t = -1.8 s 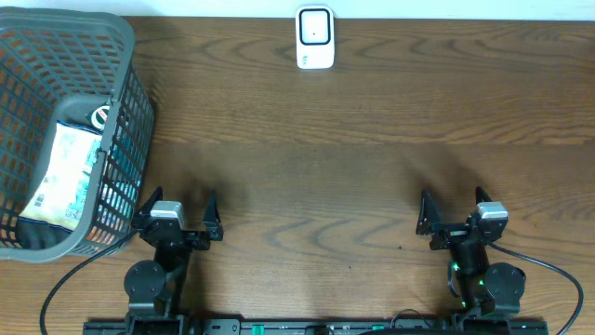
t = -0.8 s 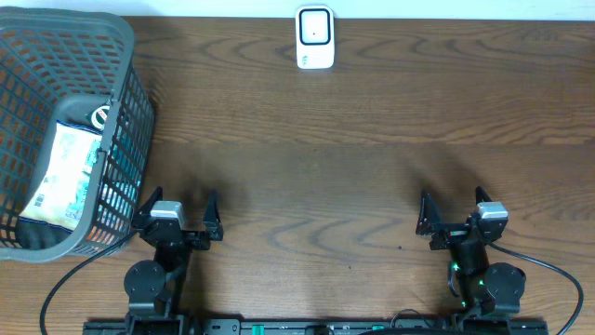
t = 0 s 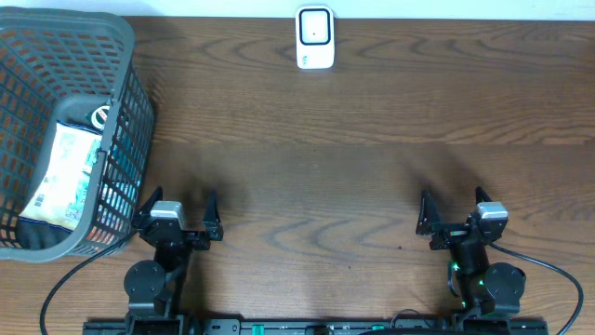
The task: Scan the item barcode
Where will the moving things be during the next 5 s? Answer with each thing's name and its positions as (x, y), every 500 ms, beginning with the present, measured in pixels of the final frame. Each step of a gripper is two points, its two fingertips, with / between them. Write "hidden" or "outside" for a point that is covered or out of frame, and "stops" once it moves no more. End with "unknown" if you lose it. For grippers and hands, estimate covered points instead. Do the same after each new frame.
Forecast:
robot's left gripper: (165, 189)/(213, 192) (165, 189)/(214, 192) (165, 189)/(213, 192) (165, 189)/(214, 192) (165, 189)/(213, 192) (165, 189)/(214, 192) (186, 184)/(232, 197) (165, 137)/(220, 155) (172, 93)/(227, 110) (103, 88)/(159, 78) (27, 155)/(58, 109)

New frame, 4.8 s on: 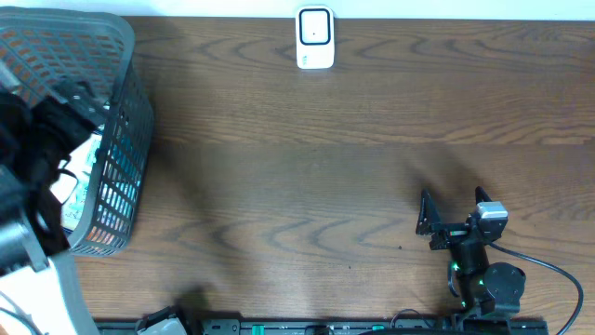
robot's left gripper: (39, 119)/(86, 83) (40, 185)/(62, 137) (71, 203)/(87, 159) (90, 216)/(103, 174) (89, 224)/(99, 182) (87, 224)/(98, 182) (79, 221)/(90, 179) (97, 210)/(108, 169) (113, 196)/(120, 180) (105, 186)/(111, 172) (41, 161)/(55, 128)

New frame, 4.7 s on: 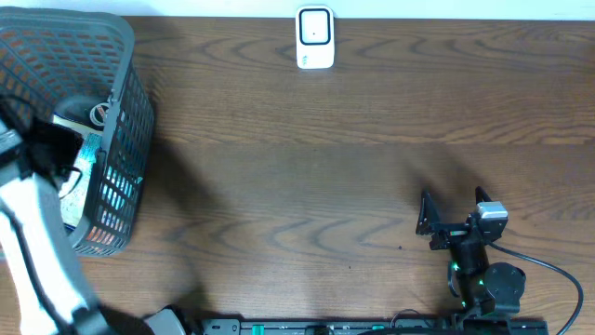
teal wipes packet: (115, 192) (115, 192) (115, 193) (126, 162) (143, 109) (251, 125) (325, 153) (339, 161) stops
robot's left gripper: (68, 155)/(74, 139) (46, 181)/(68, 132) (105, 203)/(120, 175) (89, 170)/(93, 162) (74, 88)/(80, 81) (271, 133)/(279, 131) (333, 162)/(343, 163) (306, 127)/(349, 127) (74, 128)/(116, 88) (68, 207)/(88, 161) (104, 232)/(123, 196)

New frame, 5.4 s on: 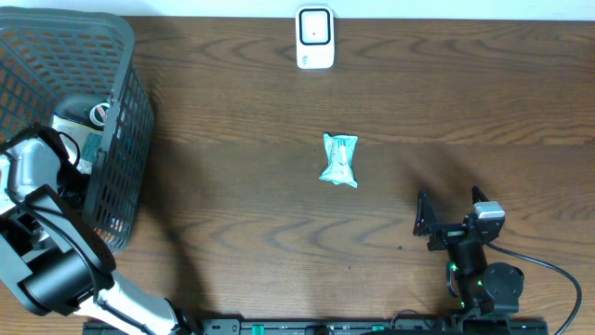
small orange packet: (109, 221) (111, 170) (113, 119) (242, 128) (289, 159) (299, 145) (308, 133) stops
robot's left gripper: (110, 221)/(111, 220) (44, 156)/(45, 154) (108, 115)/(109, 113) (256, 122)/(258, 121) (294, 154)/(296, 153) (300, 144)/(304, 141) (299, 148)/(317, 109) (269, 57)/(313, 36) (37, 124)/(68, 69) (69, 171)/(42, 129) (87, 175)/(59, 142)

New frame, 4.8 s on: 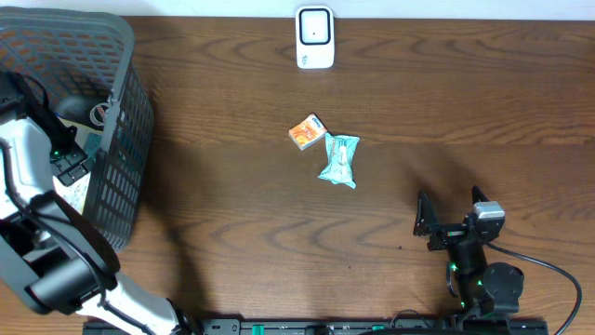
white snack bag: (63, 170) (63, 170) (50, 153) (68, 159) (72, 157) (71, 151) (65, 139) (45, 101) (110, 59) (224, 119) (283, 187)
robot's left gripper: (83, 170)/(55, 135) (79, 171)/(72, 161) (56, 151)/(55, 150) (1, 133)/outside (68, 166)/(49, 124) (75, 148)/(74, 147) (63, 136)/(62, 134) (41, 108)/(40, 106) (57, 42)/(58, 41) (235, 87)/(236, 88) (253, 132)/(254, 133)

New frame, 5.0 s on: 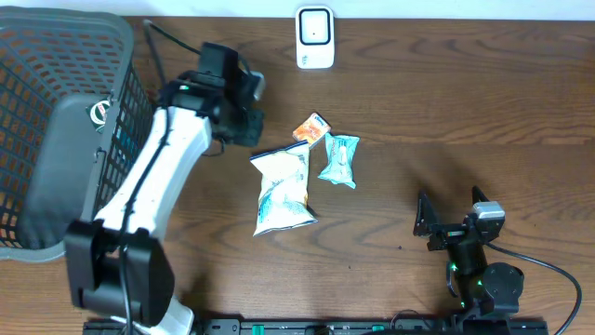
white snack bag: (283, 187) (283, 187) (287, 189) (289, 186) (276, 171) (271, 165) stops
blue bottle with white label: (121, 156) (121, 156) (121, 156) (121, 156) (121, 156) (121, 156) (121, 156) (121, 156) (121, 158) (117, 165) (92, 179)
robot's left gripper: (253, 132)/(254, 133) (269, 172)/(307, 191) (279, 192)/(315, 209) (290, 179)/(291, 180) (251, 133)/(291, 152) (103, 70)/(167, 58) (45, 102)/(86, 72) (80, 107)/(107, 78) (90, 114)/(114, 83) (107, 142)/(129, 108) (88, 158)/(94, 149)

